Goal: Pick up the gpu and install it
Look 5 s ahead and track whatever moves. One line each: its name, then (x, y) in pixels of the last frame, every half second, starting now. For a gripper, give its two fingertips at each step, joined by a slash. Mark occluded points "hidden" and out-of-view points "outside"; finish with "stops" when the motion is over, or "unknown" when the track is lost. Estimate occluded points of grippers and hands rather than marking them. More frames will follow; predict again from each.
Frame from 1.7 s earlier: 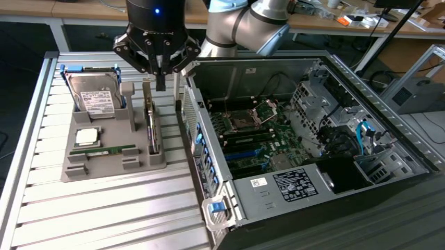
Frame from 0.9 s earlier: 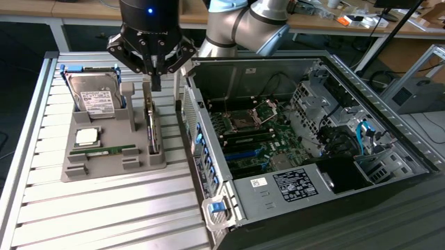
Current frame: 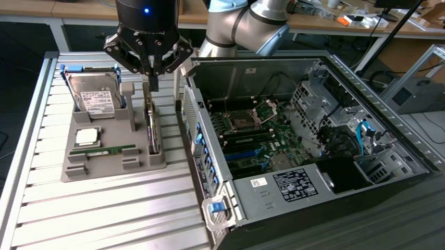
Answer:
gripper: (154, 87)/(153, 87) (154, 87)/(153, 87) (154, 87)/(153, 87) (167, 86)/(140, 86) (168, 88)/(139, 88) (168, 90)/(139, 90) stops

